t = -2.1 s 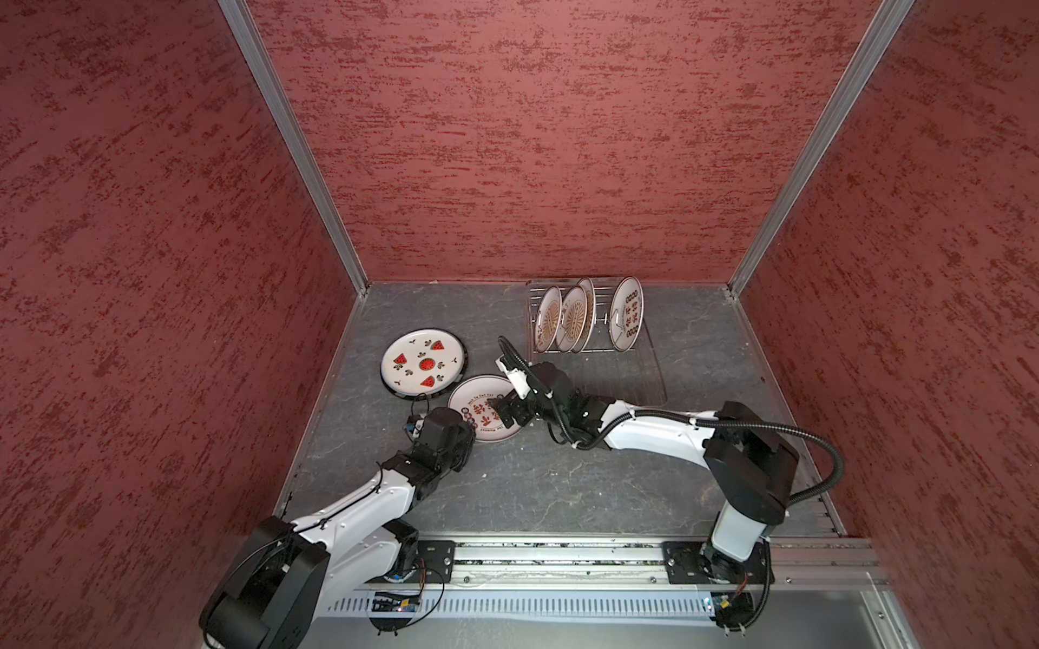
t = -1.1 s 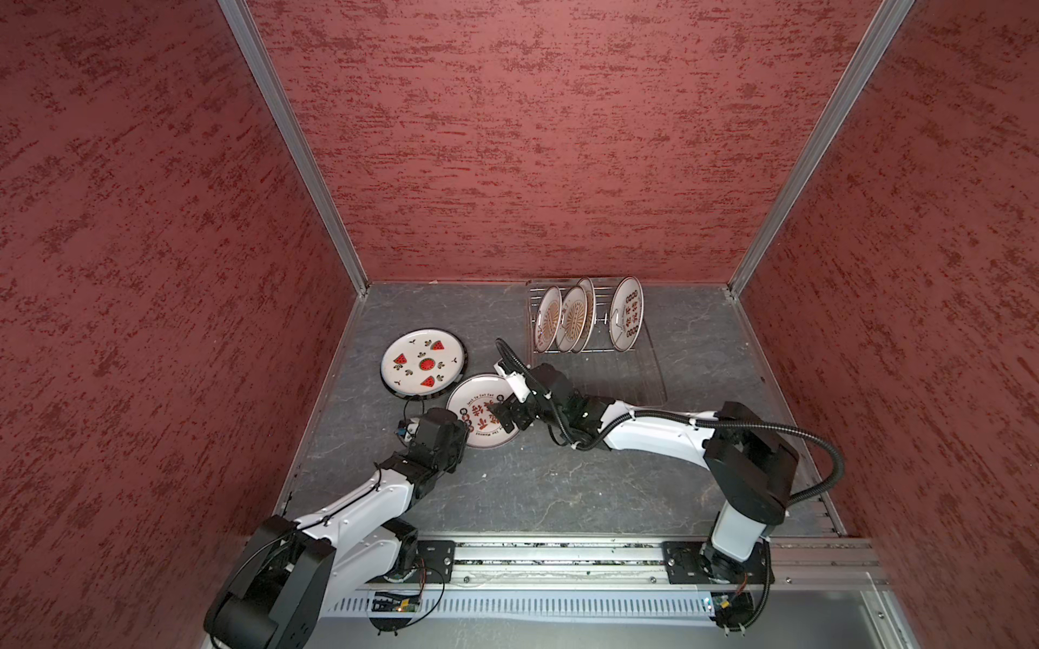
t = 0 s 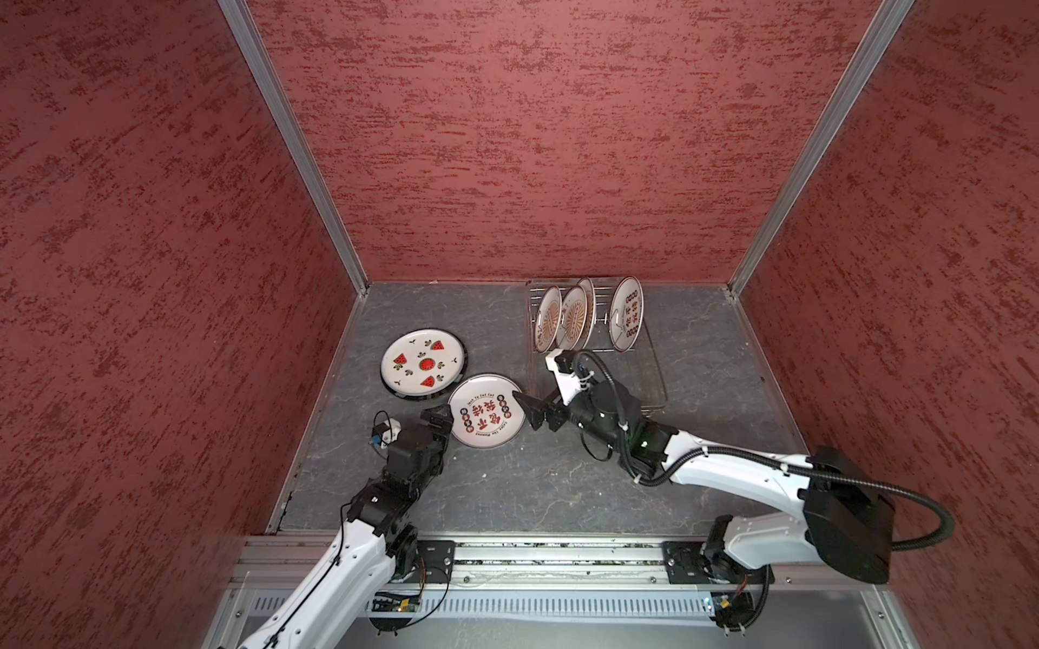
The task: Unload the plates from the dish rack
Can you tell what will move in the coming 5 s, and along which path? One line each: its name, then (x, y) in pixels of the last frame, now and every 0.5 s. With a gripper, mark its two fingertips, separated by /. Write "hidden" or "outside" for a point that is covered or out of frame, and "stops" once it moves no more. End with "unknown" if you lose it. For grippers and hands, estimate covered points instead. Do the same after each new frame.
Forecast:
robot's left gripper: (440, 441)/(448, 407) (475, 392)/(492, 388) (538, 362)/(559, 374) (557, 365)/(577, 375) (547, 365)/(572, 374) (540, 365)/(567, 371) (536, 367)/(563, 373) (531, 370)/(558, 376) stops
robot's right gripper: (514, 392)/(546, 365) (572, 364)/(607, 352) (630, 332)/(666, 334) (630, 305)/(665, 312) (632, 305)/(659, 311) (637, 303)/(655, 307) (639, 306)/(649, 308) (640, 308)/(645, 308) (642, 307)/(644, 307) (645, 300)/(647, 300) (656, 300)/(659, 301)

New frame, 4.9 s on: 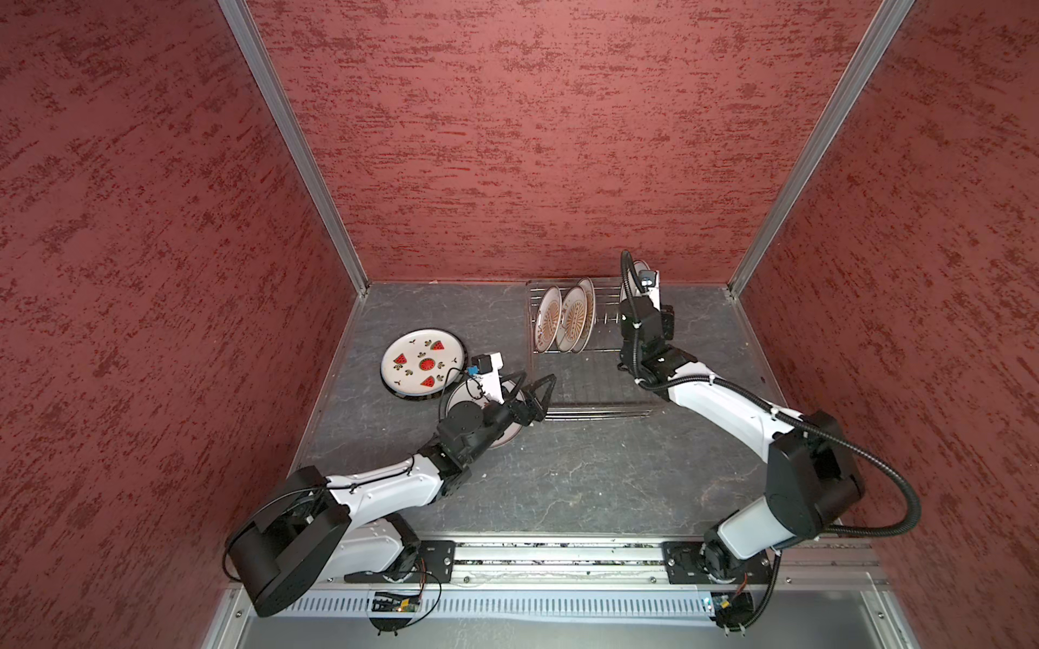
white plate with red characters: (640, 299) (638, 313) (628, 336) (614, 353) (602, 368) (596, 375) (593, 380) (588, 383) (579, 380) (565, 374) (538, 364)
robot's left gripper: (527, 372)/(554, 377) (523, 373)/(548, 378) (516, 375)/(538, 389) (520, 386)/(542, 400) (537, 384)/(558, 399) (548, 385)/(558, 391) (555, 387)/(556, 388) (553, 389)/(554, 390) (541, 388)/(542, 389) (529, 387)/(531, 387) (504, 382)/(505, 382)
robot's right gripper: (653, 299)/(656, 300) (667, 314)/(670, 315) (659, 343)/(662, 343) (648, 357)/(650, 357) (638, 372)/(639, 372) (632, 376)/(633, 375) (632, 376)/(633, 375) (625, 374)/(629, 371) (620, 381)/(637, 364) (619, 380)/(636, 364) (610, 382)/(627, 367)

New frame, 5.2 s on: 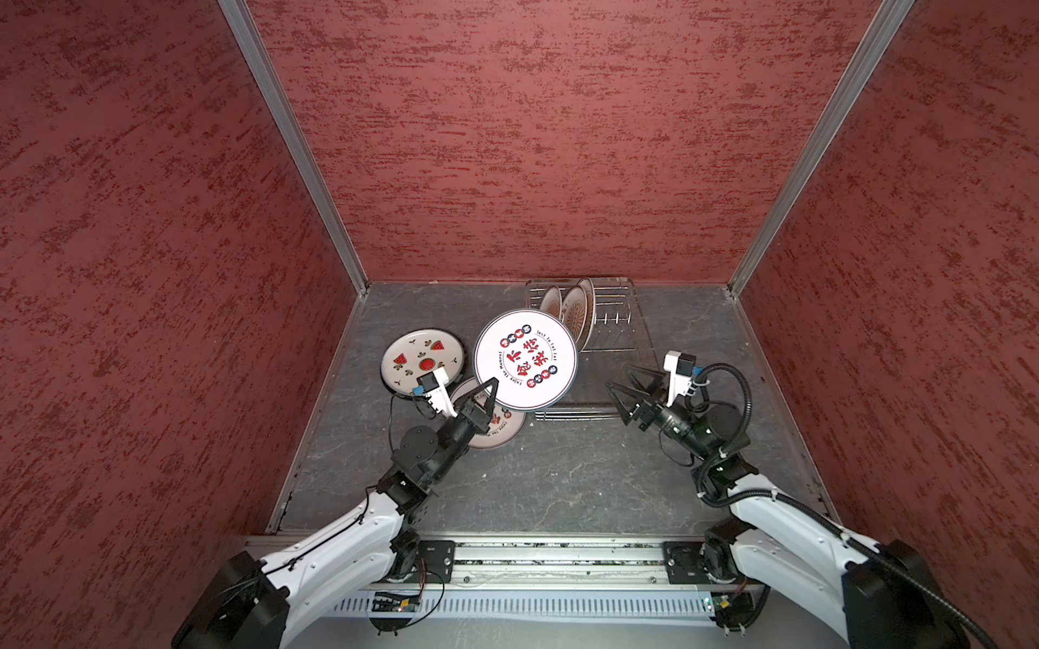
white plate with red characters: (526, 360) (511, 362) (494, 366) (487, 380) (483, 394) (481, 404) (483, 408) stops
robot's left gripper: (495, 380)/(497, 380) (483, 384)/(484, 383) (471, 392)/(471, 391) (458, 407)/(459, 406) (457, 421)/(458, 419) (460, 429)/(461, 427) (462, 432)/(463, 429) (460, 435)/(464, 421) (455, 438)/(462, 411) (448, 440)/(456, 412) (441, 440)/(450, 407)
robot's right gripper: (606, 384)/(622, 367) (581, 386)/(598, 365) (551, 392)/(571, 369) (531, 393)/(556, 370) (525, 390)/(552, 368) (524, 389)/(552, 367) (525, 388)/(554, 366) (530, 386)/(559, 364) (531, 390)/(561, 368) (535, 386)/(567, 365) (564, 374)/(600, 359)

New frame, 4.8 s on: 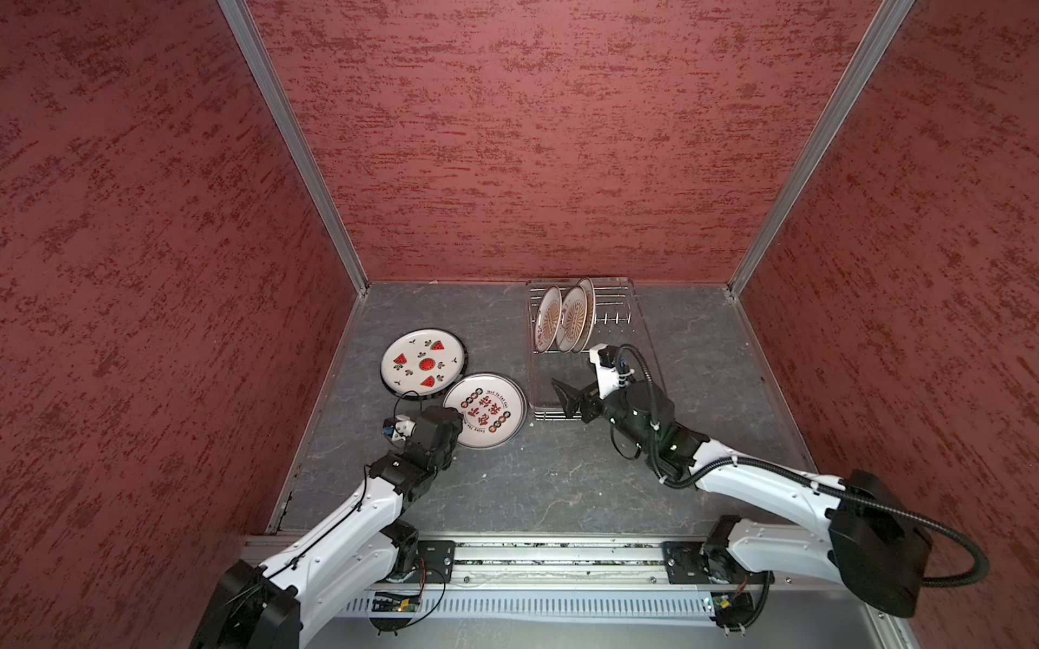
robot's left gripper: (446, 440)/(455, 410) (434, 430)/(448, 395) (475, 378)/(495, 371) (520, 376)/(538, 387) (525, 377)/(546, 389) (513, 375)/(538, 385) stops
robot's right gripper: (552, 381)/(585, 362) (576, 365)/(613, 355) (606, 324)/(643, 326) (594, 304)/(628, 306) (594, 301)/(618, 301) (593, 302)/(608, 302) (589, 303)/(601, 303) (590, 303)/(597, 303) stops

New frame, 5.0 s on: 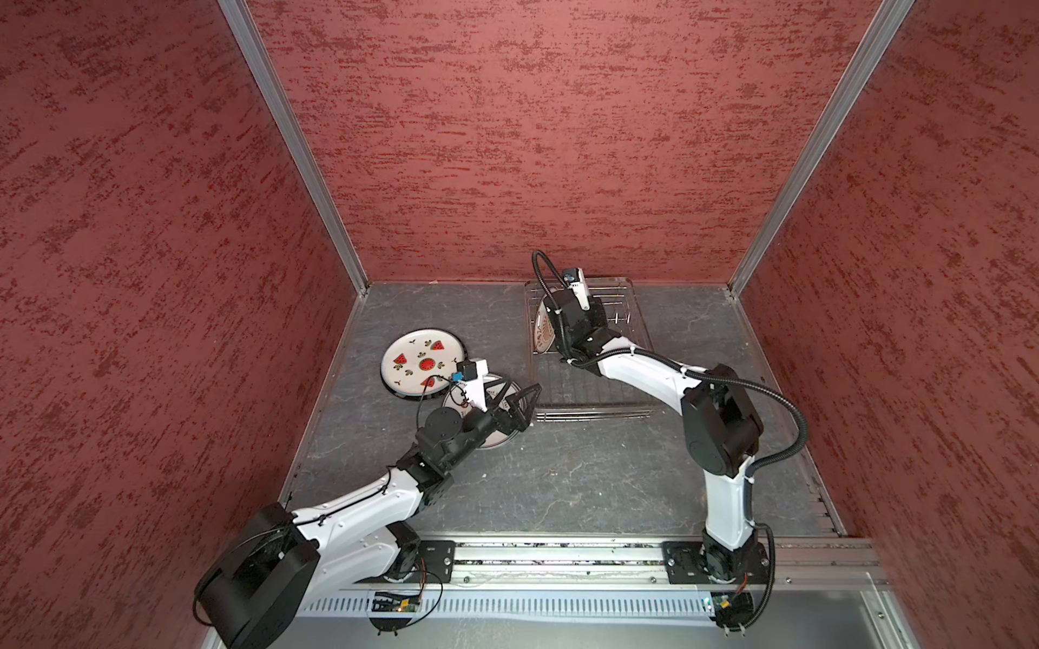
white plate with orange sunburst: hidden hidden (614, 312) (636, 333) (618, 358) (607, 370) (597, 380) (591, 386) (591, 386) (583, 387) (560, 376)
robot's left gripper: (512, 379)/(539, 387) (513, 380)/(541, 389) (517, 383)/(545, 392) (523, 382)/(551, 394) (526, 379)/(553, 392) (534, 380)/(559, 397) (538, 385)/(554, 395) (547, 387)/(554, 390) (552, 391)/(554, 392) (547, 395)/(549, 396) (525, 389)/(527, 389)
robot's right gripper: (591, 298)/(593, 297) (611, 285)/(614, 285) (636, 302)/(639, 302) (669, 333)/(672, 334) (652, 359)/(654, 359) (641, 367)/(641, 367) (633, 375)/(634, 374) (630, 380)/(631, 379) (630, 380)/(631, 379) (625, 386)/(643, 368) (627, 386)/(645, 367)

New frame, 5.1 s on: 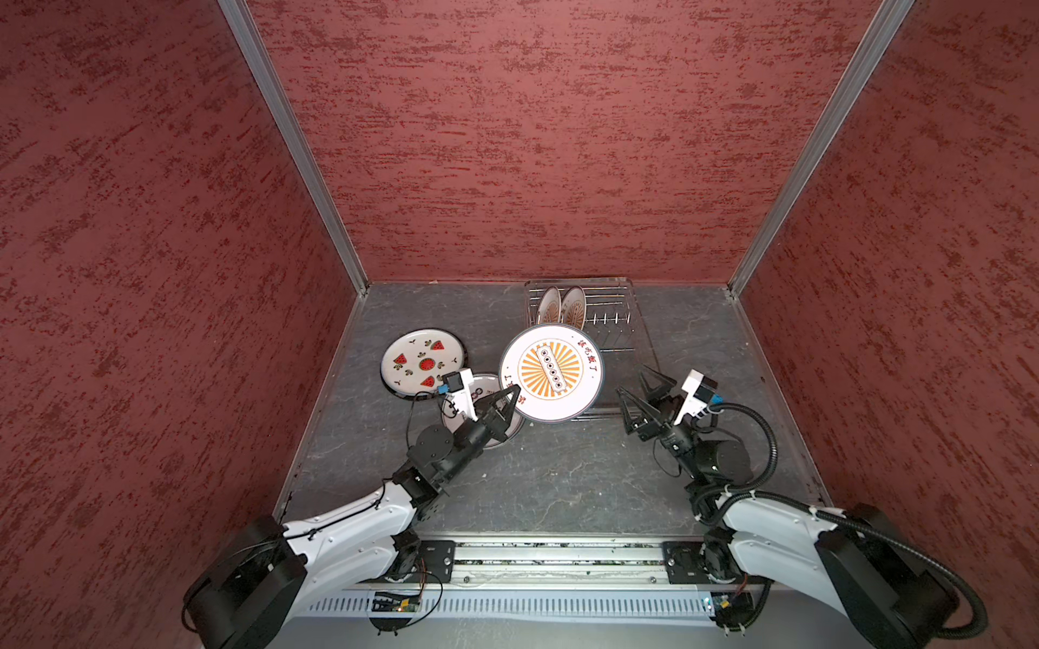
white plate with orange sunburst: (552, 372) (513, 367) (474, 378) (458, 398) (461, 406) (469, 409) (476, 410) (476, 410) (478, 410) stops
robot's left gripper: (517, 387)/(518, 387) (486, 389)/(487, 389) (454, 407)/(455, 406) (443, 428)/(443, 426) (447, 435)/(447, 433) (453, 437)/(454, 434) (457, 440)/(460, 430) (458, 444)/(464, 423) (461, 446)/(471, 420) (467, 445)/(479, 416) (471, 445)/(486, 412)
robot's right gripper: (618, 388)/(635, 366) (573, 378)/(595, 355) (534, 371)/(563, 349) (508, 384)/(539, 361) stops

